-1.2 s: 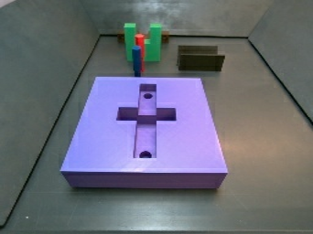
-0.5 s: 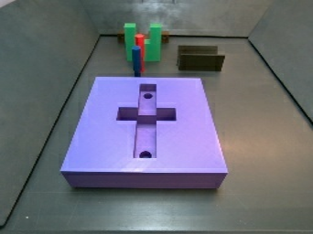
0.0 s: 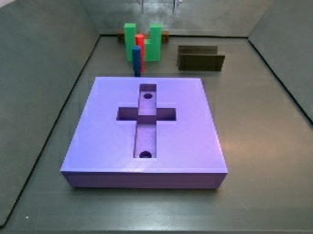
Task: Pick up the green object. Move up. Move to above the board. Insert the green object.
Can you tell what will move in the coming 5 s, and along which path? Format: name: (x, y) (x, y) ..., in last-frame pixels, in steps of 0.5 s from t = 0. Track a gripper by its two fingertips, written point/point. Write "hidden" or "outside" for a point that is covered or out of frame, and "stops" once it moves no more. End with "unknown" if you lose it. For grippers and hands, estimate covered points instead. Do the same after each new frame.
green U-shaped block: (143, 43) (143, 43) (143, 43) (146, 43) (145, 42) (143, 40) (143, 37) (142, 16) hidden hidden hidden
gripper: (173, 13)/(143, 12) (174, 28)/(145, 28) (173, 36)/(145, 36) (167, 38)/(150, 38) (163, 37)/(151, 37) (163, 35)/(150, 35) (161, 33)/(148, 33) (162, 13)/(148, 13) outside outside outside

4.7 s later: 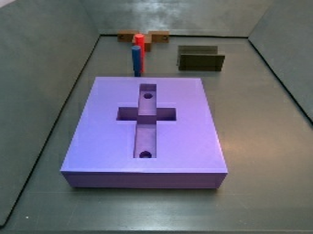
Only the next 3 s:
green U-shaped block: hidden hidden (129, 2) (147, 31) (156, 65) (155, 82) (148, 89)
gripper: outside outside outside (192, 19)/(163, 19) (194, 69)/(168, 67) (192, 82)/(169, 81) (181, 85)/(158, 84)

